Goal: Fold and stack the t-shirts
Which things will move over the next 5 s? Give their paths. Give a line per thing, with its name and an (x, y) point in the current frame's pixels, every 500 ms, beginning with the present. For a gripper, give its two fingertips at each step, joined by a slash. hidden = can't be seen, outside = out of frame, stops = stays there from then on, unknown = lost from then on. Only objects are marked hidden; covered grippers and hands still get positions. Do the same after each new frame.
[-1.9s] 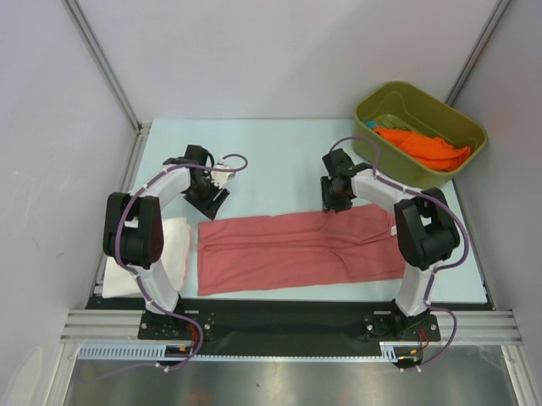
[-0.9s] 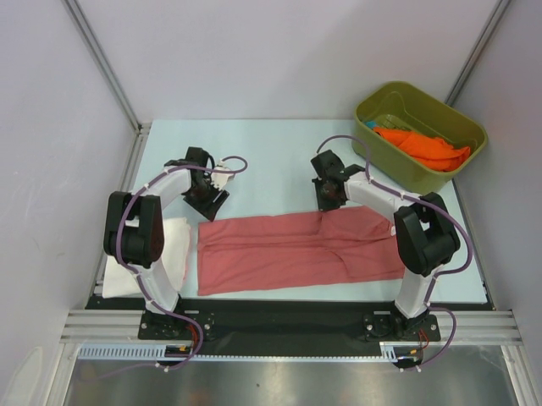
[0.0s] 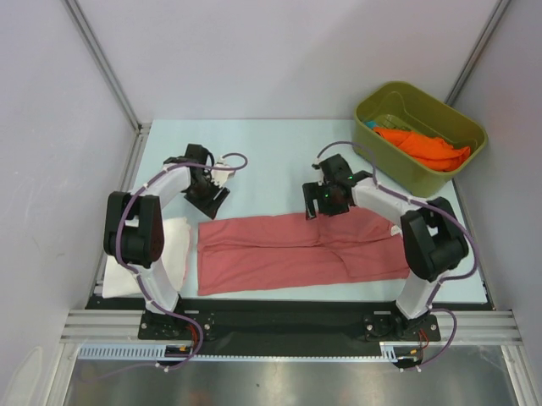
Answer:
red t-shirt: (303, 249) (303, 249) (303, 249) (303, 249) (303, 249) (303, 249) (303, 249) (303, 249) (294, 249) (277, 238) (283, 222)
robot's left gripper: (202, 208)/(214, 217) (259, 179)/(269, 191) (308, 204)/(317, 215) (316, 211)/(321, 216) (318, 213)/(318, 213) (317, 205)/(324, 211) (236, 189)/(248, 198) (211, 219)/(217, 224) (210, 236)/(210, 236) (208, 260)/(208, 260) (230, 259)/(230, 259)
robot's right gripper: (308, 217)/(329, 214) (383, 218)/(390, 222) (384, 231)/(391, 237) (390, 232)/(390, 232) (392, 240)/(392, 240) (393, 232)/(403, 239) (408, 251)/(414, 261) (402, 267)/(403, 267) (394, 250)/(394, 250) (341, 175)/(341, 175) (325, 145)/(325, 145)

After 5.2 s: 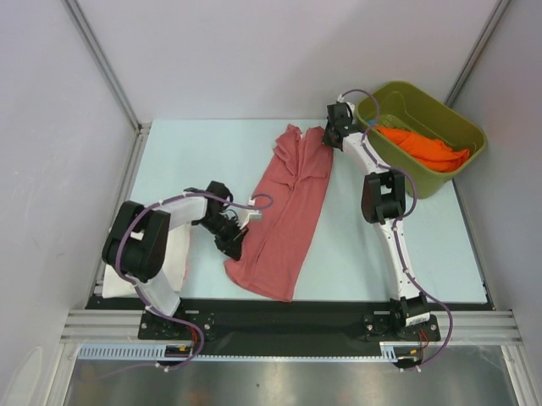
red t-shirt: (287, 216) (290, 216) (287, 217) (287, 217) (287, 217) (287, 217) (287, 217) (287, 217) (298, 214) (304, 212) (304, 212)
robot's left gripper: (240, 259)/(240, 259) (238, 268)/(240, 272) (220, 241)/(227, 248) (221, 236)/(229, 243) (221, 237)/(229, 244) (221, 236)/(229, 243) (229, 241)/(235, 253) (224, 251)/(221, 270) (235, 262)/(228, 281) (262, 268)/(250, 286) (264, 277)/(263, 279)
robot's right gripper: (329, 142)/(329, 142) (328, 142)/(336, 143) (291, 121)/(308, 121) (269, 151)/(280, 147) (292, 135)/(298, 134) (309, 134)/(318, 134) (323, 159)/(338, 161) (318, 221)/(324, 222) (336, 214)/(336, 214) (341, 234)/(353, 237) (332, 288)/(341, 288)

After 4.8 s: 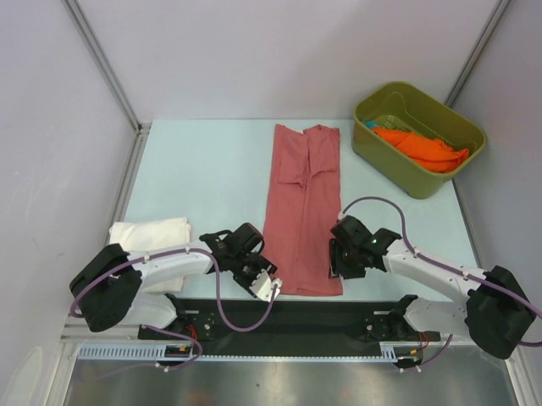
red t-shirt: (304, 212) (304, 209) (305, 193) (305, 179) (305, 179) (305, 179) (305, 179) (305, 179) (305, 180) (303, 200) (300, 211)
robot's left gripper: (267, 271)/(258, 284) (264, 274)/(264, 274) (274, 194)/(274, 194) (273, 184)/(273, 184) (260, 172)/(268, 181) (270, 195)/(276, 204) (266, 202)/(270, 216) (271, 216)/(268, 234) (271, 225)/(271, 225) (260, 240)/(260, 240) (255, 216)/(255, 216)
robot's right gripper: (330, 276)/(344, 276) (336, 289)/(336, 289) (339, 208)/(339, 208) (338, 188)/(339, 189) (344, 175)/(353, 177) (336, 193)/(337, 193) (338, 184)/(345, 186) (333, 228)/(346, 230) (338, 229)/(338, 229) (333, 247)/(333, 247) (338, 230)/(338, 230)

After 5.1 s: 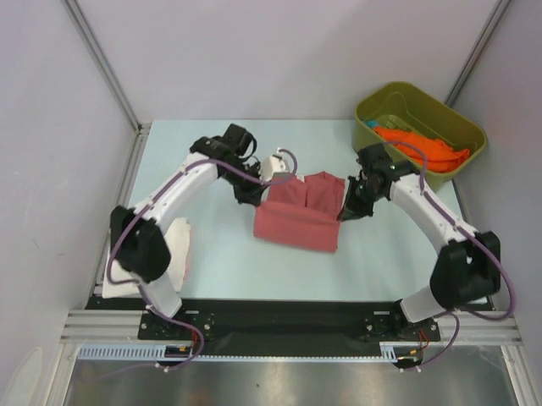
red t-shirt: (300, 212) (306, 198) (306, 197) (306, 198) (303, 199) (290, 205) (252, 224) (196, 256) (169, 252) (150, 245) (151, 247)
robot's left gripper: (259, 204)/(259, 204) (274, 166)/(274, 166) (262, 145)/(276, 156) (258, 190)/(274, 193) (275, 192)/(288, 191) (281, 195)/(281, 195) (229, 222)/(229, 222) (178, 237)/(178, 237) (139, 225)/(139, 225) (116, 231)/(116, 231) (114, 241)/(119, 243)
robot's right gripper: (341, 219)/(341, 219) (345, 179)/(345, 179) (341, 162)/(355, 168) (336, 196)/(353, 202) (334, 195)/(346, 201) (338, 199)/(351, 206) (344, 195)/(358, 201) (344, 196)/(358, 203) (342, 194)/(356, 200) (341, 187)/(355, 193) (344, 190)/(359, 195)

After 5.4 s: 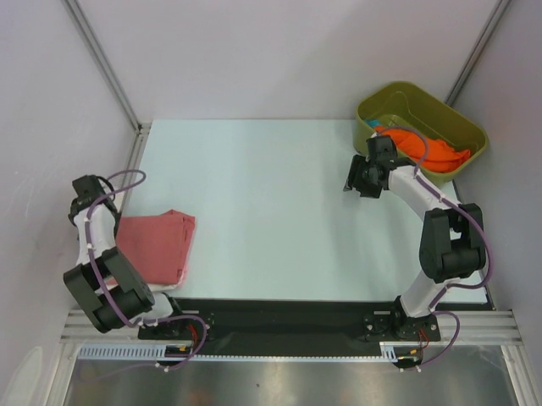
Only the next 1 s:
robot's left gripper: (89, 244)/(103, 247) (112, 215)/(141, 221) (179, 177)/(205, 191)
robot's right gripper: (346, 189)/(361, 194) (348, 186)/(367, 191) (360, 179)/(383, 184)

